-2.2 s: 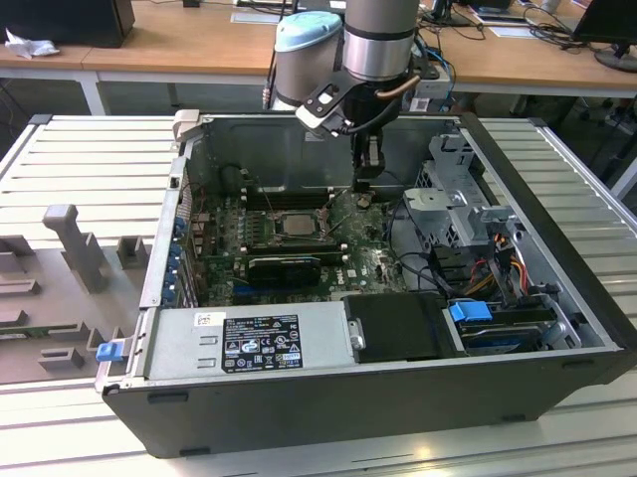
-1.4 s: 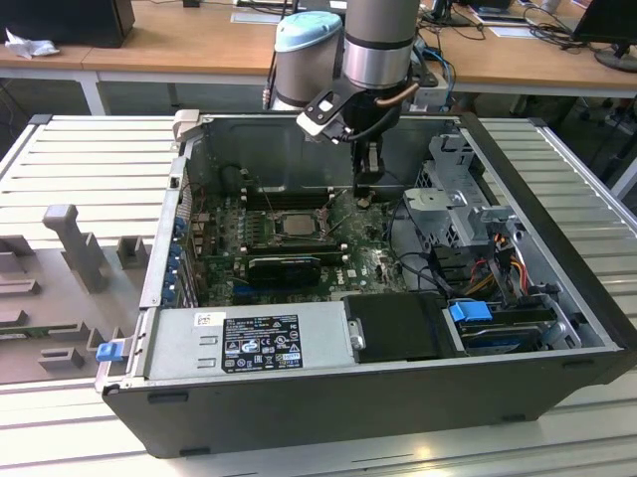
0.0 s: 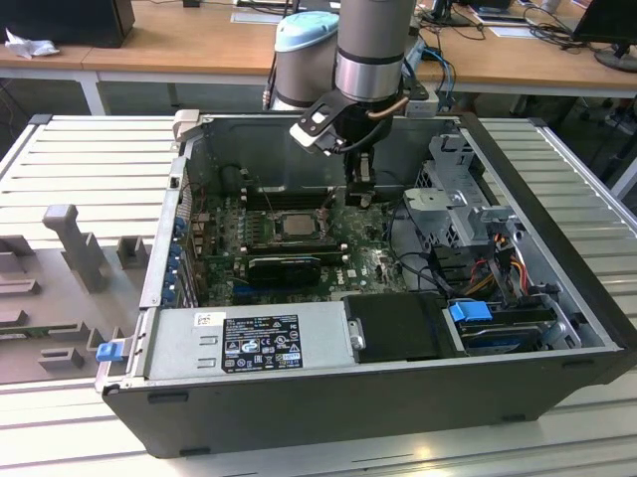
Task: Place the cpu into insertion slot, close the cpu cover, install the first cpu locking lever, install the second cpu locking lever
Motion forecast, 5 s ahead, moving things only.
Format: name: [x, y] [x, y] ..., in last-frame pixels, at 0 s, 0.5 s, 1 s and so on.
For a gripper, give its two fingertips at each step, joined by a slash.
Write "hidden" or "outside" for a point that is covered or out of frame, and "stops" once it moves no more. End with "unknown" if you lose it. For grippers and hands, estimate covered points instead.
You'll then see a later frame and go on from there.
gripper: [353, 205]/[352, 205] [348, 205]/[348, 205] [346, 205]/[346, 205] [345, 205]/[345, 205] [343, 205]/[343, 205] [342, 205]/[342, 205] stops

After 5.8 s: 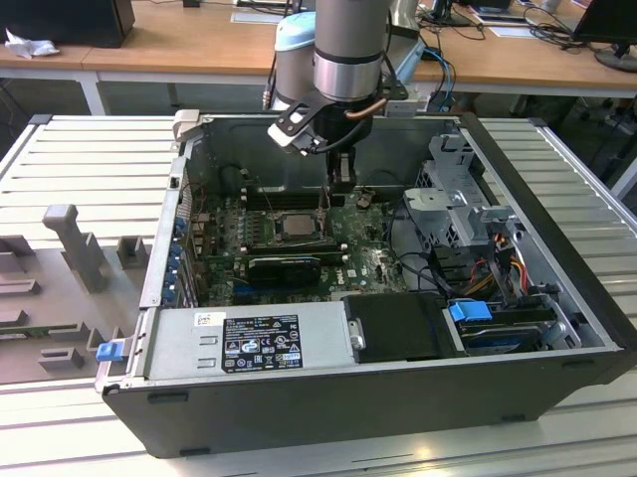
metal CPU socket cover: [322, 208] [317, 212] [312, 215] [307, 219] [302, 223] stops

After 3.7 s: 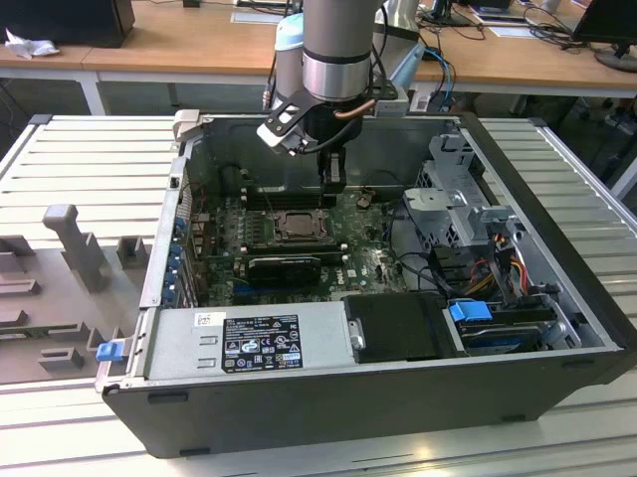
gripper: [328, 206]/[328, 206] [327, 206]/[327, 206] [326, 206]/[326, 206] [325, 206]/[325, 206] [322, 206]/[322, 206] [313, 211]/[313, 211] [306, 212]/[306, 212] stops

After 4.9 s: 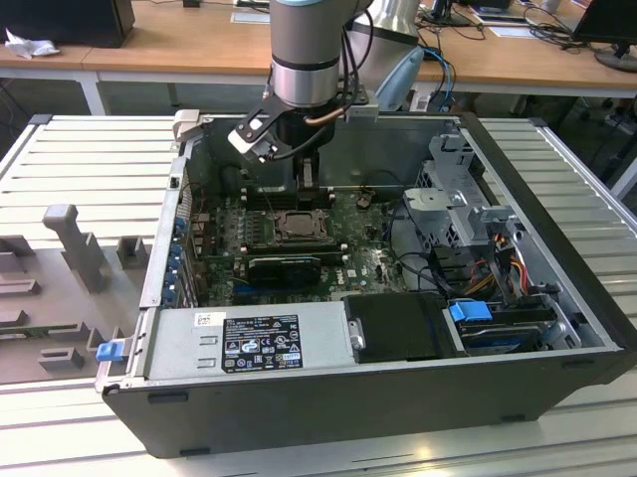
gripper: [305, 210]/[305, 209] [305, 209]/[305, 209] [305, 208]/[305, 208] [305, 208]/[305, 207] [305, 206]/[305, 206] [305, 205]/[305, 205] [305, 204]/[305, 204] [306, 200]/[306, 200] [306, 194]/[306, 193] stops

